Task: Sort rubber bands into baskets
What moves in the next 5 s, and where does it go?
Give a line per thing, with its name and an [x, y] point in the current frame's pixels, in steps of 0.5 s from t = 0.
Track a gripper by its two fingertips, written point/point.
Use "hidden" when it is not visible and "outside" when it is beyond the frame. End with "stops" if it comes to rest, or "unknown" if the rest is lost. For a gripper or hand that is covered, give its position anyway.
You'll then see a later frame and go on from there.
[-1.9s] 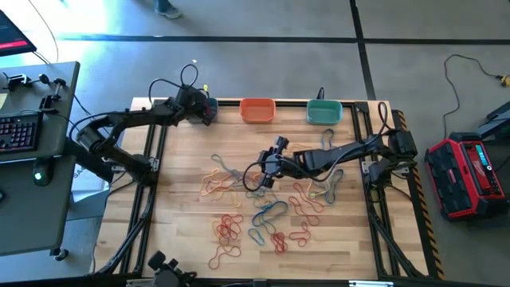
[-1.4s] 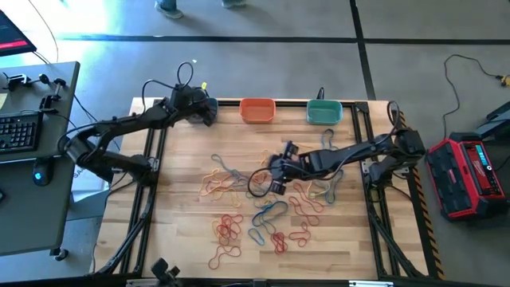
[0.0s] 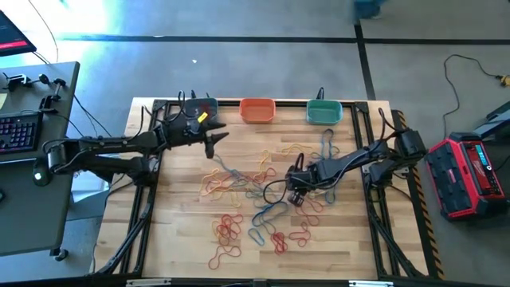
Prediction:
red rubber band: [308, 198] [287, 189] [265, 177] [254, 168] [250, 160] [251, 157] [240, 144] [218, 123] [210, 116] [205, 112] [205, 111]
robot's left gripper: [227, 126]/[229, 134] [233, 139]/[234, 147] [244, 150]/[244, 159] [249, 149]/[251, 161] [256, 150]/[256, 163] [255, 151]/[255, 152] [244, 137]/[244, 137] [209, 103]/[209, 103] [200, 103]/[200, 103] [196, 104]/[201, 107] [208, 111]/[213, 116]
robot's right gripper: [295, 186]/[295, 186] [274, 178]/[274, 178] [256, 167]/[256, 167] [249, 154]/[249, 154] [246, 150]/[246, 150] [249, 146]/[249, 146] [251, 148]/[255, 140] [253, 148]/[258, 139] [253, 147]/[258, 139] [254, 145]/[260, 137] [265, 168]/[267, 159]

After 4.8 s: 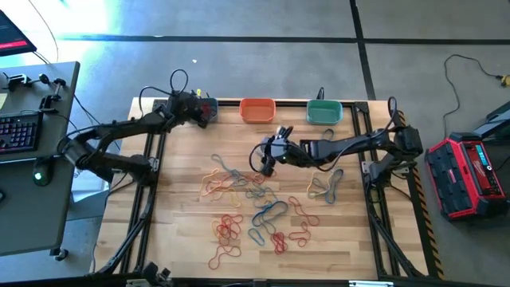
red rubber band: [262, 175] [262, 175] [262, 175] [262, 175] [262, 175] [262, 176] [261, 176] [257, 175] [253, 173] [244, 170] [236, 163]
robot's left gripper: [198, 105]/[205, 110] [219, 123]/[221, 129] [222, 134]/[223, 140] [223, 137]/[224, 143] [225, 142]/[225, 149] [225, 143]/[225, 149] [224, 145]/[225, 151] [224, 150]/[224, 157] [227, 157]/[227, 164] [233, 153]/[235, 163] [240, 158]/[241, 168]
robot's right gripper: [257, 154]/[260, 146] [269, 180]/[269, 171] [269, 174]/[268, 166] [271, 174]/[271, 166] [268, 180]/[269, 168] [268, 178]/[267, 166] [268, 180]/[267, 170] [269, 177]/[269, 177] [261, 166]/[261, 166] [245, 163]/[245, 163] [243, 163]/[243, 163]

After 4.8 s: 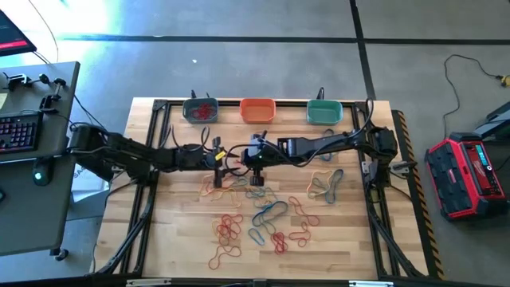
red rubber band: [238, 168] [232, 155] [226, 142] [214, 123] [206, 112] stops
robot's left gripper: [240, 158]/[240, 168] [238, 159]/[239, 163] [232, 142]/[232, 142] [208, 115]/[208, 115] [201, 108]/[201, 108] [204, 106]/[207, 107] [207, 103]/[208, 103] [197, 104]/[200, 106] [196, 106]/[203, 108] [192, 101]/[199, 104] [209, 112]/[210, 113]
robot's right gripper: [243, 163]/[243, 163] [243, 163]/[243, 163] [242, 153]/[244, 145] [244, 150]/[246, 140] [243, 150]/[246, 140] [245, 153]/[248, 144] [246, 149]/[248, 144] [247, 148]/[248, 146] [248, 148]/[249, 146] [250, 149]/[250, 147] [246, 155]/[247, 154]

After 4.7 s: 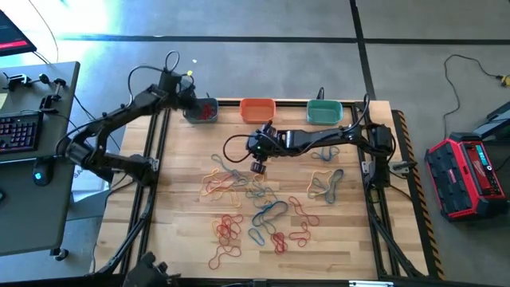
robot's left gripper: [198, 101]/[204, 105] [214, 127]/[214, 127] [216, 149]/[216, 149] stops
robot's right gripper: [252, 151]/[253, 149] [245, 162]/[245, 162] [240, 173]/[240, 169] [231, 179]/[230, 175] [229, 180]/[228, 176] [229, 174]/[229, 174] [229, 175]/[229, 173] [231, 176]/[230, 171] [231, 179]/[230, 176] [238, 175]/[238, 174] [233, 171]/[233, 171]

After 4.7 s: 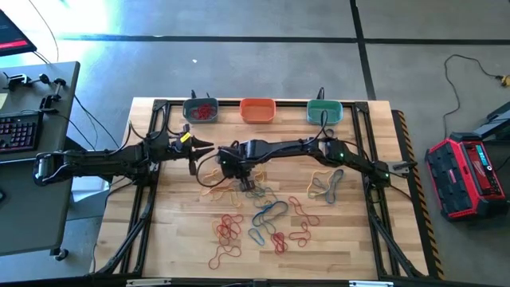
red rubber band: [219, 184] [217, 176] [216, 168] [214, 161] [213, 154] [207, 134] [201, 115] [204, 112] stops
robot's left gripper: [214, 145]/[214, 148] [214, 153]/[214, 157] [215, 149]/[216, 157] [218, 147]/[219, 154] [218, 146]/[218, 146] [206, 124]/[206, 124] [196, 105]/[196, 105] [198, 104]/[198, 104] [194, 103]/[199, 104] [209, 122]/[210, 123] [197, 124]/[197, 124]
robot's right gripper: [237, 174]/[237, 174] [229, 167]/[229, 167] [223, 149]/[223, 149] [221, 148]/[221, 148] [222, 146]/[222, 146] [229, 141]/[230, 134] [226, 147]/[226, 146] [225, 152]/[225, 152] [223, 153]/[223, 153] [223, 159]/[223, 159] [223, 160]/[223, 160]

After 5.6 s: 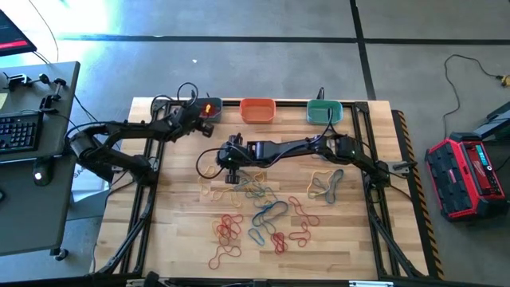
robot's left gripper: [202, 118]/[202, 118] [204, 120]/[204, 120] [204, 117]/[204, 117] [206, 111]/[206, 111] [211, 110]/[211, 110] [210, 109]/[212, 111] [211, 114]/[213, 118] [213, 117]/[215, 121] stops
robot's right gripper: [223, 161]/[223, 161] [224, 162]/[224, 162] [224, 164]/[224, 164] [226, 165]/[226, 165] [230, 166]/[230, 166] [228, 165]/[228, 165] [227, 166]/[227, 166] [263, 167]/[263, 167] [292, 203]/[295, 196] [301, 214]/[305, 205] [301, 215]/[304, 207]

